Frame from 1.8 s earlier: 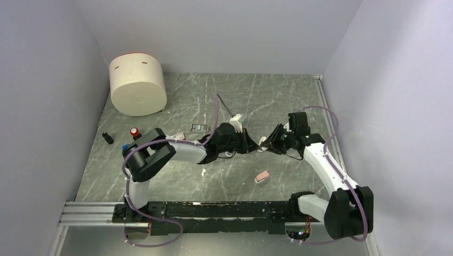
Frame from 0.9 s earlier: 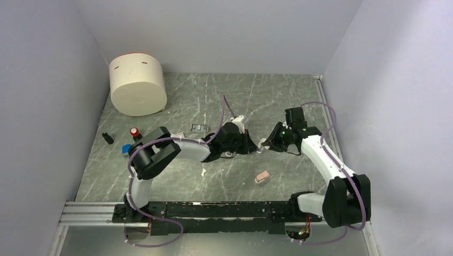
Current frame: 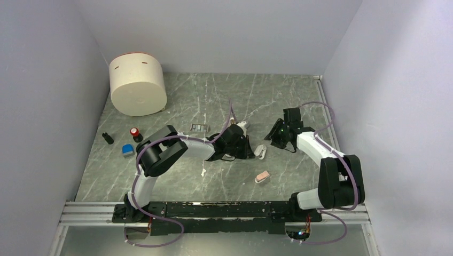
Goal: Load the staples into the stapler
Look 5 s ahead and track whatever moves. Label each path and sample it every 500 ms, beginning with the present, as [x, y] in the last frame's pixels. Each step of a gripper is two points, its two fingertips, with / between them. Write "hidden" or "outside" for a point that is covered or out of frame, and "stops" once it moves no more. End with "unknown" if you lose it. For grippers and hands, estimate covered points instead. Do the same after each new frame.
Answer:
robot's left gripper: [254, 158]/[254, 158] [254, 158]/[254, 158] [252, 158]/[255, 158] [250, 156]/[258, 157] [241, 149]/[253, 150] [241, 149]/[253, 150] [242, 150]/[254, 151] [236, 147]/[247, 147] [234, 146]/[240, 146] [236, 148]/[242, 148] [239, 150]/[245, 151]
robot's right gripper: [266, 139]/[272, 143] [266, 142]/[276, 148] [264, 151]/[271, 154] [264, 152]/[264, 153] [254, 155]/[254, 155] [252, 155]/[253, 156] [256, 157]/[257, 158] [254, 147]/[264, 152] [249, 155]/[258, 159] [249, 152]/[257, 155] [253, 148]/[257, 149]

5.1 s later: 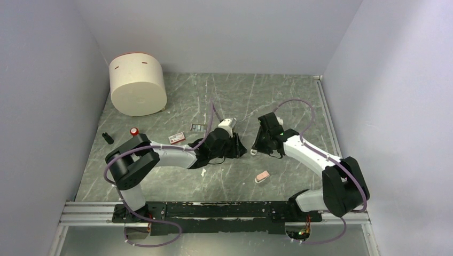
small white stapler: [255, 149] [255, 145] [255, 144] [255, 144] [256, 145] [258, 147] [260, 148] [260, 148] [259, 148] [257, 141] [253, 134]
robot's left gripper: [241, 150]/[247, 151] [246, 153]/[251, 154] [249, 151]/[253, 152] [250, 151]/[251, 151] [251, 151]/[252, 151] [250, 155]/[250, 155] [250, 157]/[250, 157] [250, 157]/[251, 157] [250, 158]/[251, 158] [246, 152]/[251, 153] [240, 144]/[246, 145]
robot's right gripper: [254, 148]/[258, 149] [255, 145]/[258, 147] [254, 145]/[258, 147] [256, 146]/[260, 148] [261, 143]/[265, 145] [263, 142]/[266, 145] [262, 140]/[268, 145] [256, 142]/[266, 149] [255, 147]/[259, 150] [256, 139]/[260, 141] [252, 133]/[257, 135]

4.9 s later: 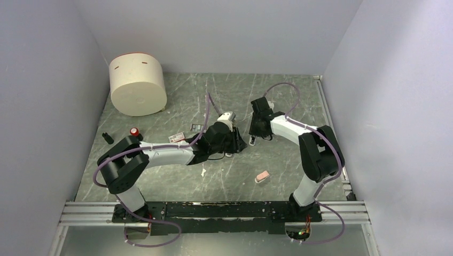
small pink stapler: [262, 177] [262, 177] [262, 177] [261, 176] [260, 176] [257, 167] [256, 165] [256, 165] [256, 165] [253, 162] [255, 158]
robot's left gripper: [241, 145]/[247, 145] [238, 145]/[244, 145] [235, 145]/[240, 146] [231, 145]/[237, 145] [229, 143]/[235, 144] [229, 143]/[235, 144] [230, 143]/[236, 144] [230, 146]/[237, 147] [232, 149]/[239, 149] [237, 158]/[245, 159] [246, 162]/[250, 163]
robot's right gripper: [252, 133]/[257, 135] [250, 135]/[259, 137] [259, 143]/[271, 146] [260, 167]/[273, 173] [258, 172]/[264, 176] [254, 161]/[261, 164] [247, 163]/[263, 167] [252, 167]/[260, 169] [255, 166]/[259, 167] [251, 162]/[255, 163] [254, 158]/[257, 160]

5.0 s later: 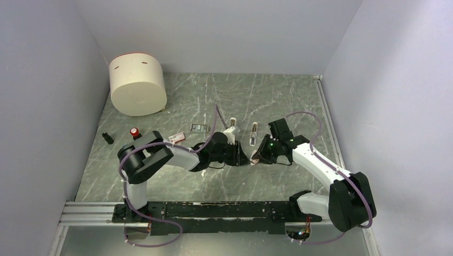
robot's left gripper: [247, 162]/[250, 163] [251, 161]/[252, 162] [254, 158]/[254, 158] [255, 156]/[255, 156] [253, 158]/[254, 158] [251, 162]/[252, 162] stops
robot's right gripper: [254, 158]/[257, 160] [253, 156]/[257, 158] [257, 153]/[261, 156] [260, 152]/[263, 155] [261, 152]/[263, 156] [263, 148]/[266, 152] [262, 144]/[271, 154] [253, 158]/[265, 165] [256, 160]/[260, 164] [263, 153]/[268, 157] [259, 149]/[270, 158]

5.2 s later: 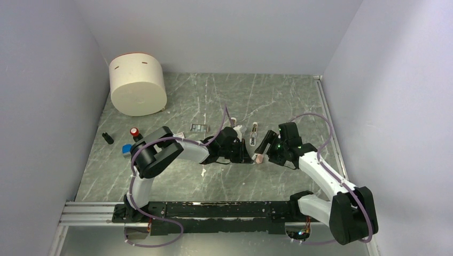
small pink stapler: [258, 157] [258, 156] [260, 154] [260, 154] [260, 155] [262, 153] [268, 144] [268, 143] [268, 143] [268, 143] hidden
robot's left gripper: [252, 163]/[252, 163] [252, 163]/[252, 163] [252, 162]/[252, 162] [251, 162]/[252, 163] [251, 163]/[252, 163] [249, 163]/[252, 163] [247, 161]/[252, 161] [244, 149]/[250, 151] [208, 118]/[225, 120] [172, 111]/[196, 112] [148, 114]/[173, 111]
robot's right gripper: [256, 151]/[269, 159] [256, 162]/[265, 166] [267, 153]/[274, 156] [264, 152]/[272, 155] [255, 151]/[265, 157] [261, 151]/[267, 154] [266, 140]/[272, 143] [263, 135]/[275, 139] [253, 119]/[261, 121] [209, 110]/[216, 110] [198, 115]/[205, 114]

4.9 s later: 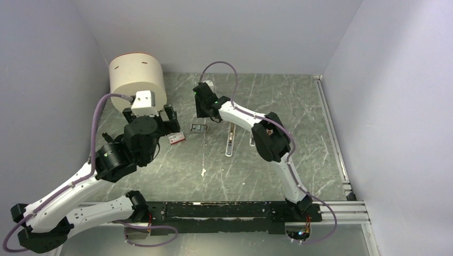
robot's right gripper: [199, 114]/[205, 113] [196, 121]/[203, 119] [196, 127]/[203, 126] [197, 123]/[203, 122] [197, 126]/[201, 125] [198, 130]/[202, 128] [198, 130]/[202, 129] [198, 129]/[201, 128] [198, 126]/[201, 125] [206, 148]/[209, 147] [206, 153]/[212, 151]

